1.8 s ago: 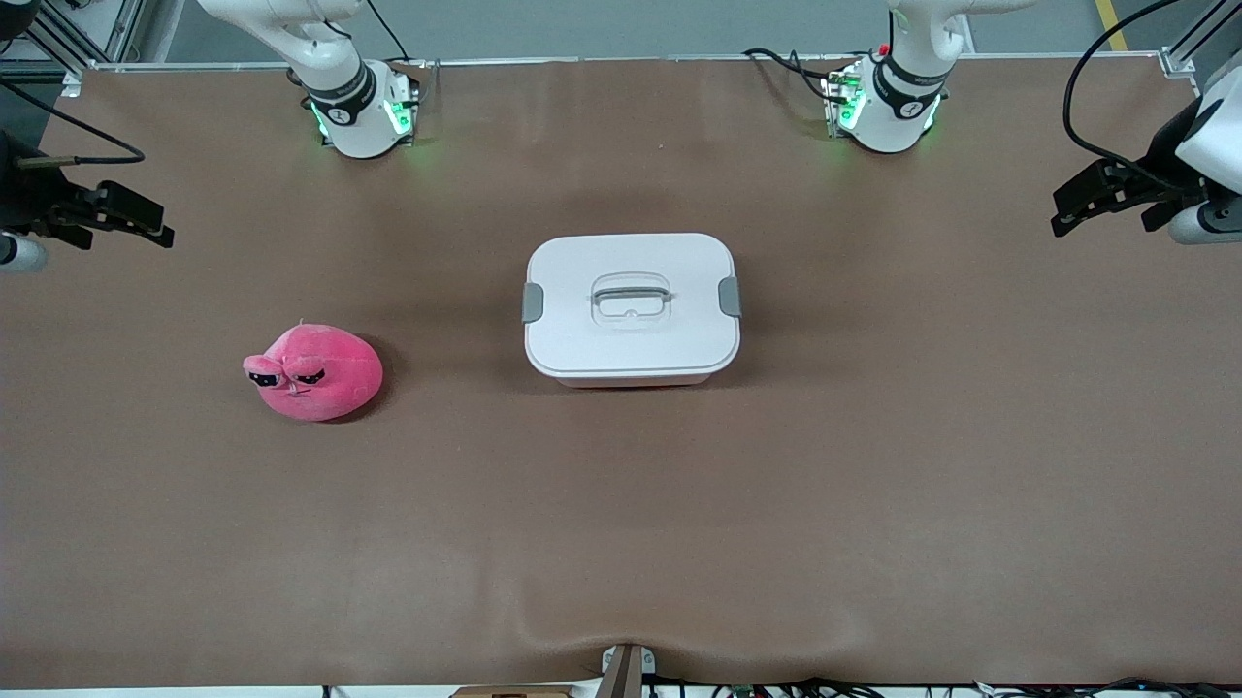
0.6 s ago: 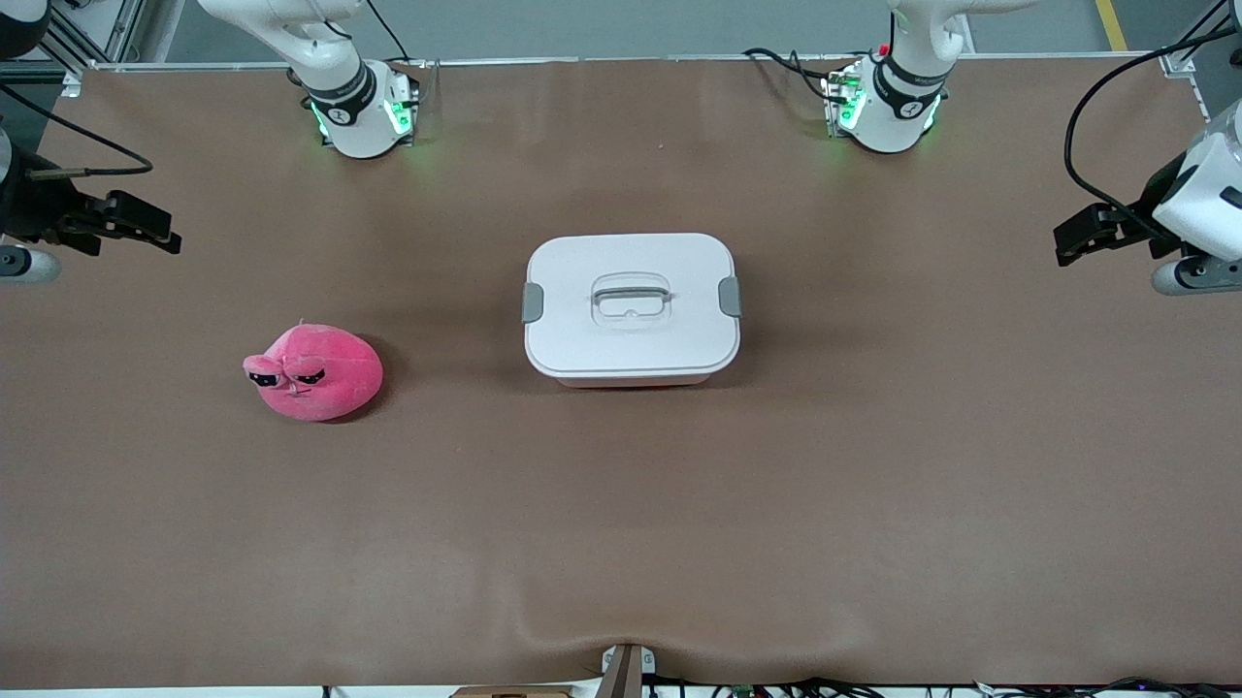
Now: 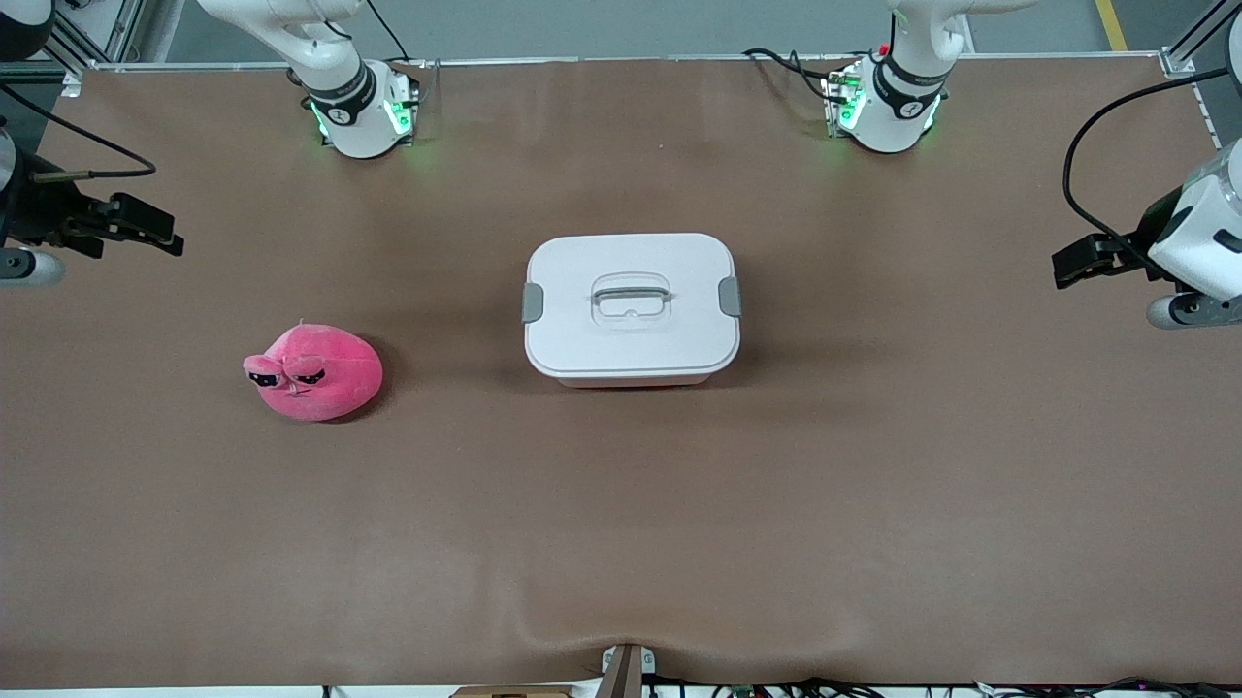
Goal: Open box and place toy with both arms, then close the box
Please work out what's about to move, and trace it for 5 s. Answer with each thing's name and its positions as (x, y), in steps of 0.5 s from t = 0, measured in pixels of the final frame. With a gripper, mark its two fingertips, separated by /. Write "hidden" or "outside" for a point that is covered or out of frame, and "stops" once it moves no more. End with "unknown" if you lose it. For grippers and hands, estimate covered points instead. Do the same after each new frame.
robot's left gripper: (1061, 282)/(1145, 274) (1008, 305)/(1083, 283) (929, 304)/(992, 268) (898, 306)/(948, 258) (834, 306)/(870, 248) (777, 314)/(800, 252) (729, 312)/(741, 250) (673, 308)/(676, 249) (643, 310)/(642, 254) (634, 310)/(633, 257) (627, 308)/(627, 263)
robot's right gripper: (105, 250)/(179, 248) (111, 253)/(186, 250) (109, 253)/(183, 250) (112, 256)/(186, 253) (116, 264)/(189, 261) (127, 271)/(199, 267) (165, 321)/(233, 308) (220, 360)/(281, 330) (240, 375)/(295, 338) (260, 373)/(313, 340) (272, 379)/(325, 348)

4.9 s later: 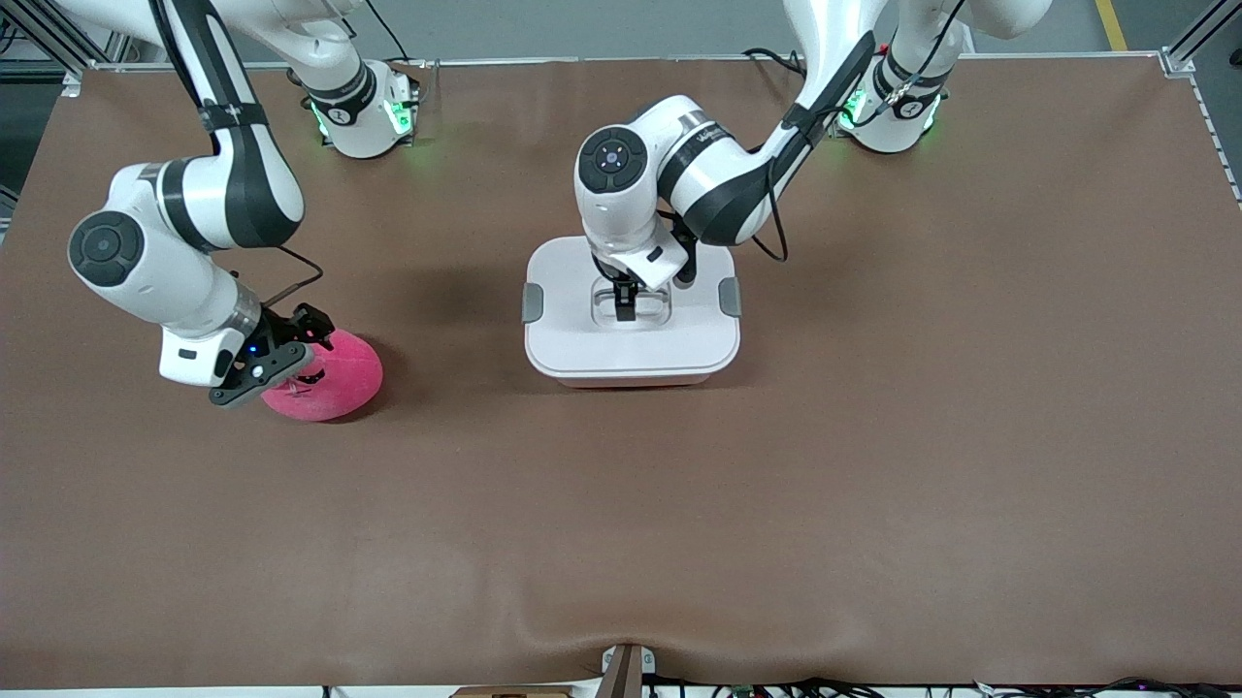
white box lid with handle: (631, 304) (631, 304) (633, 302) (633, 302) (633, 299) (645, 300) (690, 306) (757, 316) (818, 303) (881, 291) (933, 289)
pink plush toy: (316, 372) (316, 372) (316, 372) (318, 371) (320, 369) (322, 368) (306, 374) (354, 372) (444, 331) (505, 303) (528, 307)
robot's left gripper: (627, 311)/(626, 259) (628, 297)/(628, 280) (630, 294)/(629, 290) (629, 294)/(629, 290) (632, 291)/(632, 287) (641, 291)/(641, 287) (689, 296)/(688, 292) (760, 303)/(759, 298) (820, 291)/(819, 286) (886, 278)/(885, 273) (941, 283)/(940, 277)
robot's right gripper: (271, 378)/(324, 346) (279, 377)/(330, 346) (283, 375)/(331, 346) (290, 371)/(326, 350) (304, 365)/(315, 358) (303, 360)/(311, 355) (283, 355)/(289, 349) (341, 348)/(343, 340) (445, 291)/(441, 285) (522, 258)/(517, 251) (554, 261)/(548, 254)

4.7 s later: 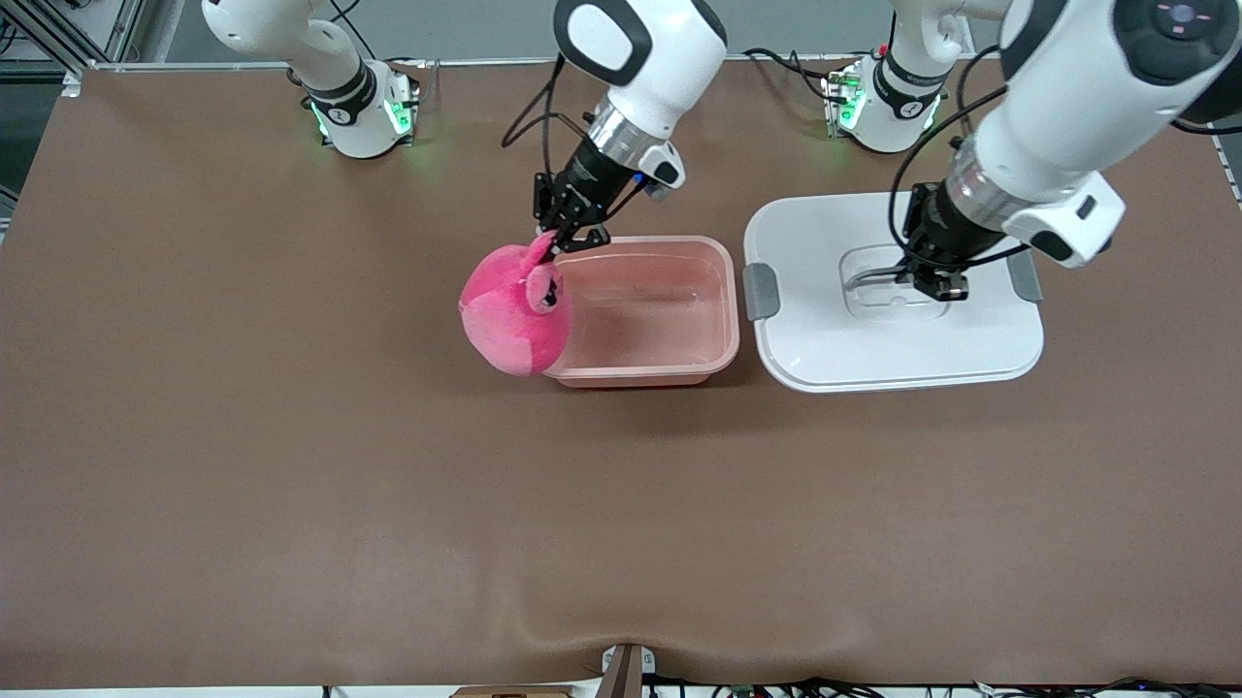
white box lid with handle: (893, 291) (952, 288) (983, 285) (987, 283) (960, 279) (917, 273) (870, 270) (811, 280) (771, 283) (733, 284) (690, 288)
pink plush toy: (514, 308) (535, 307) (582, 312) (613, 315) stops
robot's left gripper: (903, 280)/(902, 274) (966, 283)/(966, 278) (998, 275)/(998, 270) (998, 275)/(998, 269) (990, 273)/(990, 268) (924, 259)/(924, 254) (890, 261)/(891, 256) (821, 274)/(821, 269) (778, 276)/(778, 270) (737, 278)/(737, 273) (691, 280)/(690, 276)
robot's right gripper: (540, 260)/(535, 254) (565, 263)/(551, 247) (601, 258)/(562, 213) (570, 268)/(544, 218) (452, 321)/(460, 262) (327, 342)/(366, 283) (226, 328)/(285, 280) (179, 300)/(258, 279) (137, 268)/(216, 261) (136, 251)/(212, 251) (129, 249)/(200, 250)

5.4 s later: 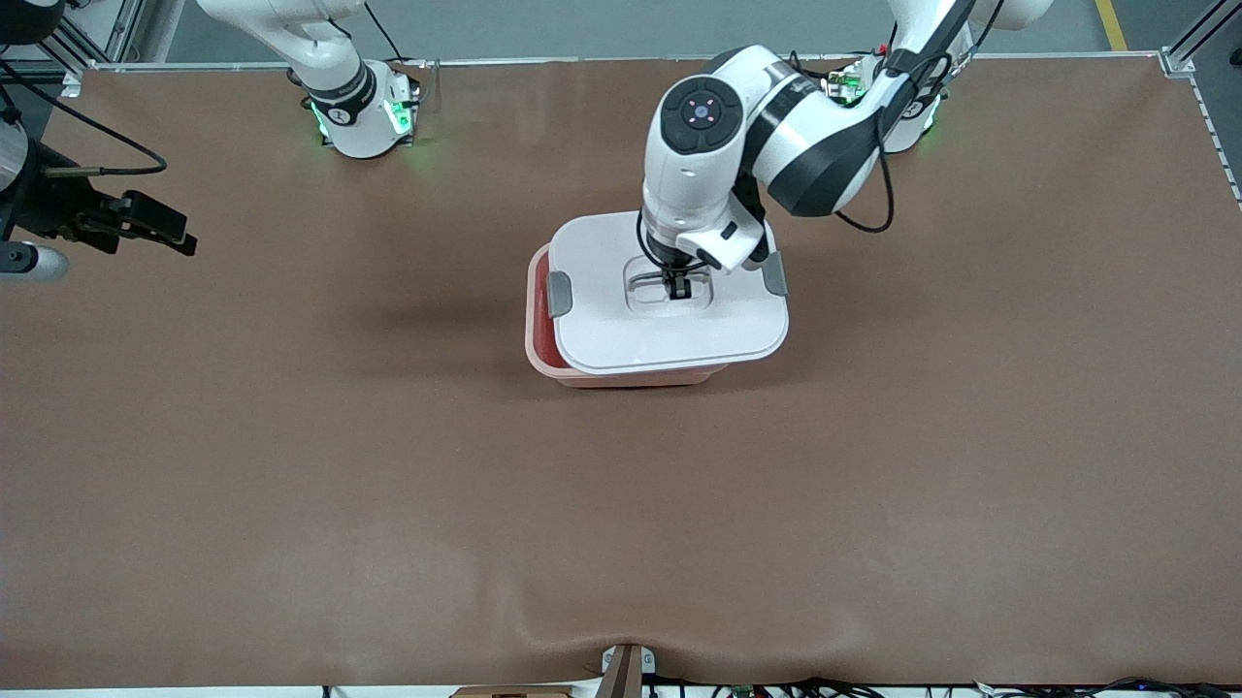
white box lid with handle: (668, 291) (644, 297) (641, 299) (637, 302) stops
robot's left gripper: (668, 281)/(667, 277) (643, 285)/(643, 281) (637, 293)/(637, 289) (633, 292)/(633, 288) (634, 295)/(634, 291) (628, 298)/(628, 294) (628, 296)/(628, 292) (628, 295)/(628, 292) (632, 305)/(632, 282) (644, 309)/(641, 257) (690, 305)/(684, 249)
robot's right gripper: (119, 246)/(191, 248) (93, 251)/(169, 253) (86, 257)/(164, 256) (99, 255)/(178, 253) stops

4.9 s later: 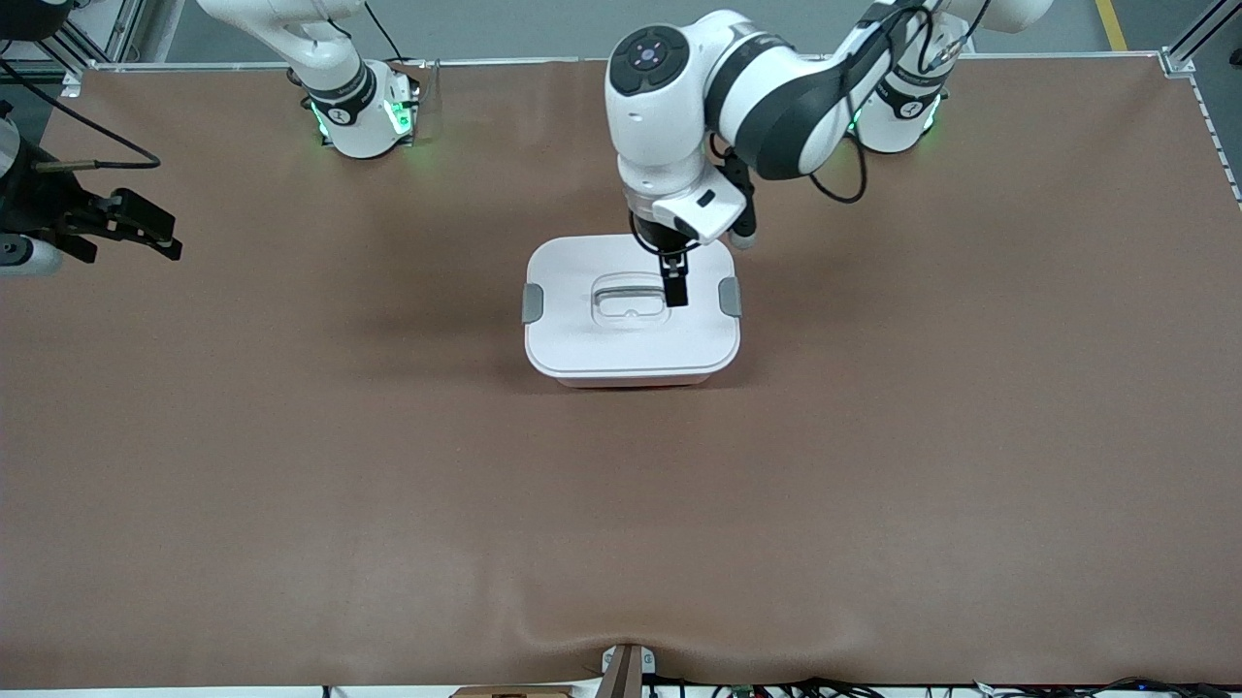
robot's left gripper: (677, 303)/(671, 249) (746, 300)/(741, 240) (856, 299)/(856, 231) (944, 302)/(960, 233) (984, 304)/(1025, 244) (1017, 300)/(1080, 256) (1044, 295)/(1121, 265) (1055, 290)/(1135, 269) (1085, 287)/(1164, 269) (1093, 250)/(1173, 233) (1099, 243)/(1179, 230)

